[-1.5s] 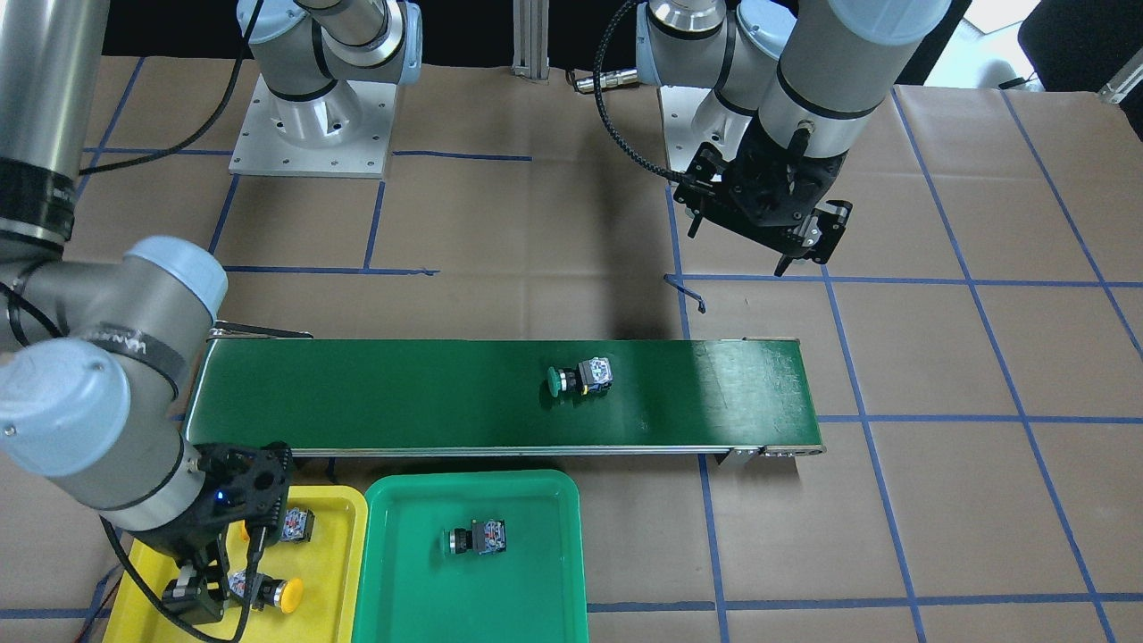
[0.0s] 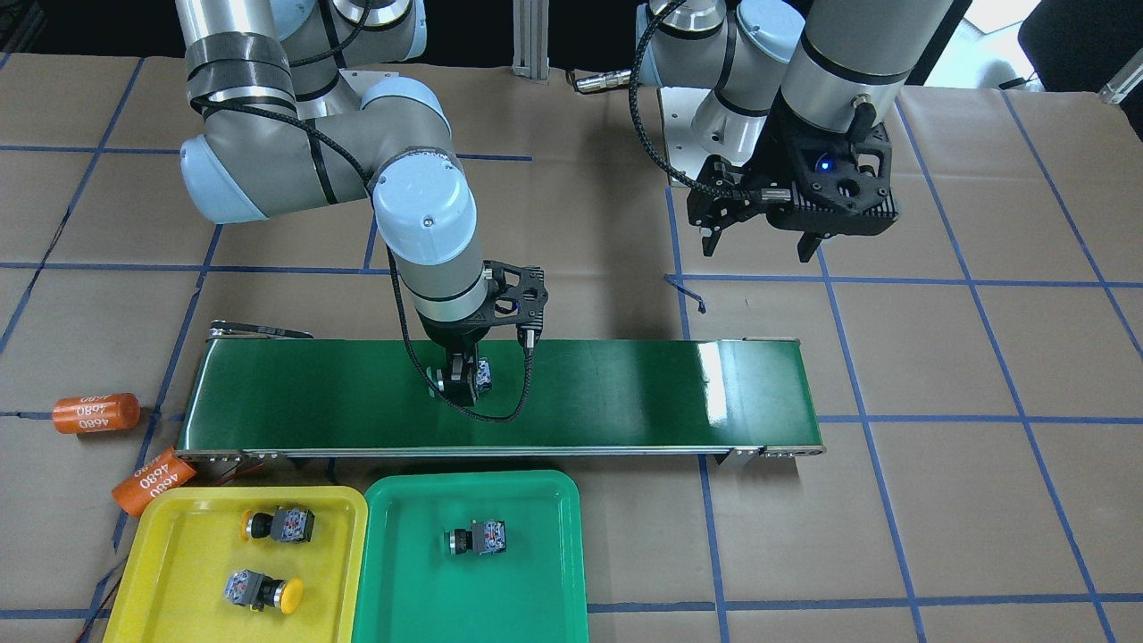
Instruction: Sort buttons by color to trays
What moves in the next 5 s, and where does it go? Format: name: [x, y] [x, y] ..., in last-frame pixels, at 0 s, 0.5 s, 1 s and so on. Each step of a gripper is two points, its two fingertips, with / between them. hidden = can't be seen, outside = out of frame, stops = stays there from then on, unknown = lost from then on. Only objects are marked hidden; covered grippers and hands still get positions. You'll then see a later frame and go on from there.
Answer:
green push button: [461, 379] [415, 381] [369, 383] [336, 404] [332, 470] [385, 513] [440, 555] [482, 586] stops
robot's right gripper: [474, 332]/[469, 395] [431, 343]/[430, 401] [397, 368]/[395, 397] [343, 384]/[338, 412] [353, 462]/[348, 495] [451, 557]/[449, 592] [483, 550]/[481, 618] [446, 498]/[433, 581] [400, 364]/[341, 437] [368, 258]/[276, 301] [316, 163]/[220, 188]

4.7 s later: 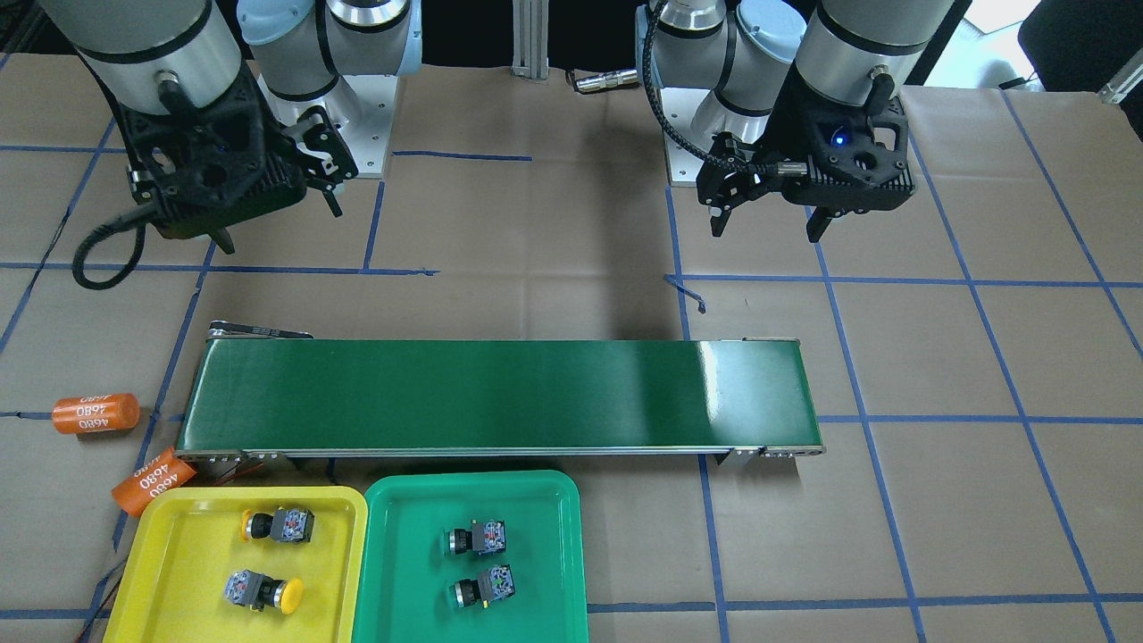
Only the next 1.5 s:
robot's right gripper: [336, 213]/[239, 246] [319, 153]/[225, 168] [313, 187]/[218, 184] [316, 220]/[225, 214]

